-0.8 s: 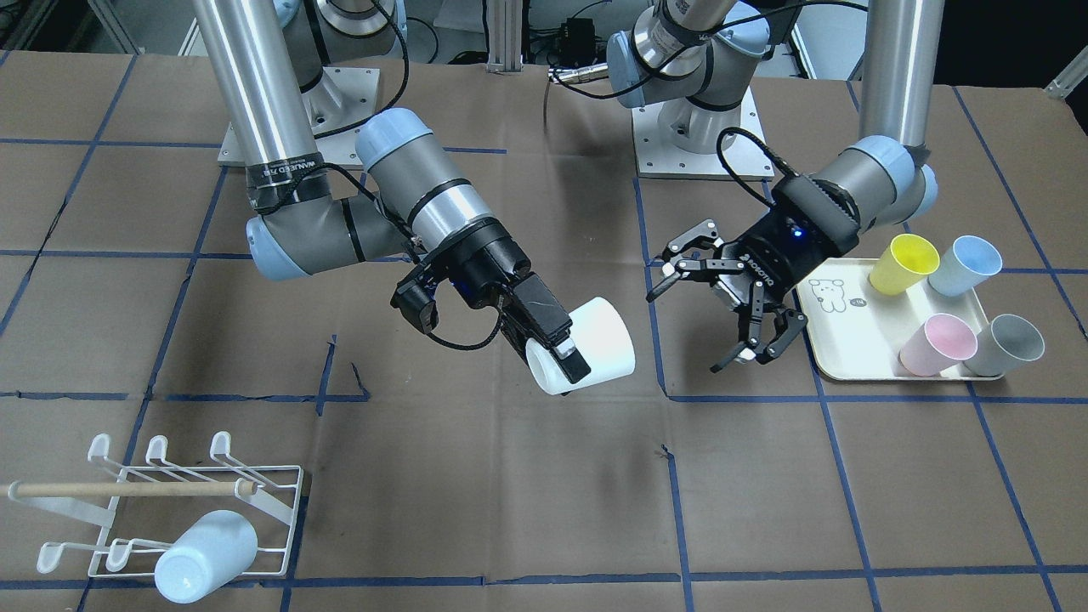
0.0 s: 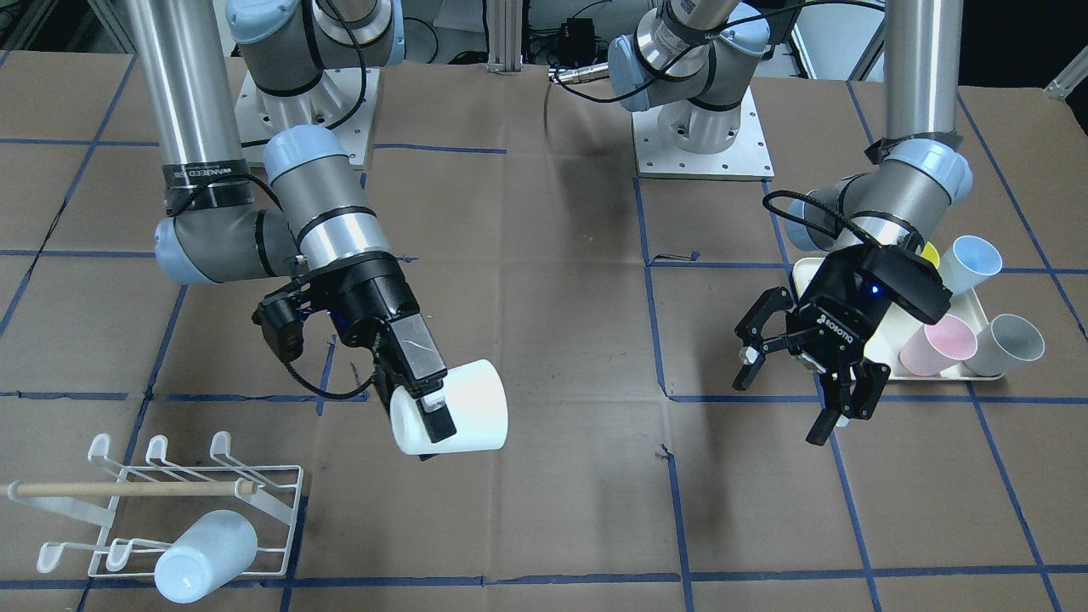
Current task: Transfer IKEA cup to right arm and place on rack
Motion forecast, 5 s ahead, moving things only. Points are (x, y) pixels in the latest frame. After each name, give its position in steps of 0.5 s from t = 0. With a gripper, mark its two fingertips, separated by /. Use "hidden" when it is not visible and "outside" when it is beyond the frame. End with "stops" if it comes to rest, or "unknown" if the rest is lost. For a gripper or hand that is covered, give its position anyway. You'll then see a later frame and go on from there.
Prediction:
white cup: (449, 408) (318, 452) (205, 482) (95, 508) (23, 535) (20, 551) (30, 555) (43, 559) (63, 564) (76, 564) (82, 563)
robot's left gripper: (809, 440)/(741, 389) (787, 462)/(711, 437) (780, 377)/(704, 375) (791, 248)/(713, 251) (793, 230)/(716, 234) (794, 237)/(716, 238) (803, 240)/(724, 242) (809, 246)/(729, 249) (797, 249)/(718, 250) stops
robot's right gripper: (450, 439)/(438, 454) (307, 479)/(271, 501) (164, 497)/(95, 521) (40, 525)/outside (1, 564)/outside outside (15, 590)/outside (31, 590)/outside (47, 580)/outside (47, 578)/outside (26, 544)/outside

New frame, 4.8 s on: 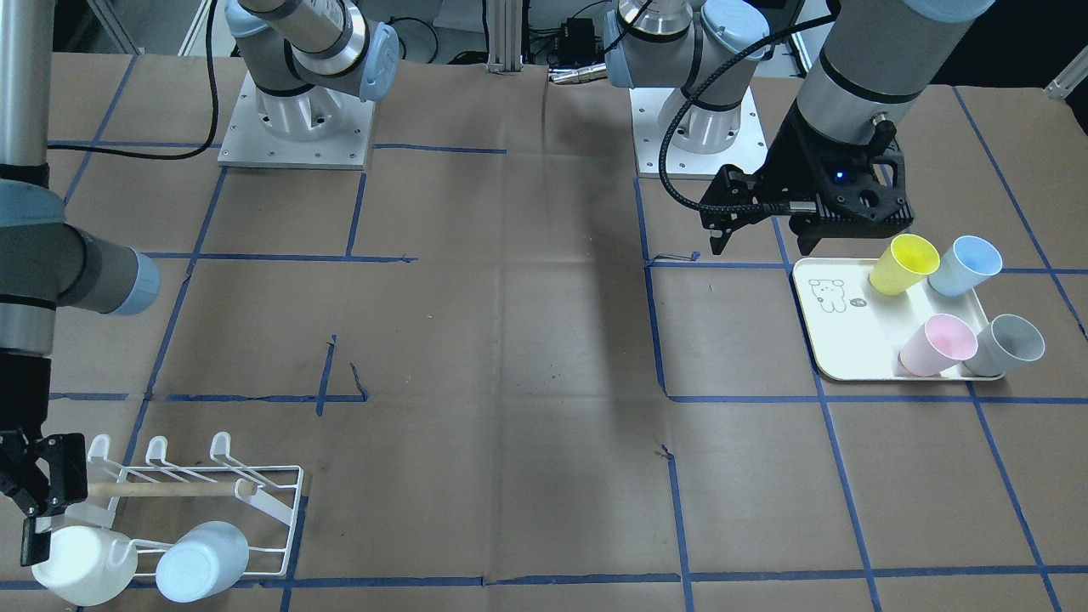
robot's right gripper: (33, 565)/outside (53, 498)/outside (170, 389)/(71, 389) (272, 289)/(186, 292) (319, 203)/(238, 207) (322, 158)/(240, 162) (340, 149)/(258, 151) (364, 158)/(284, 162) (362, 168)/(281, 171) stops

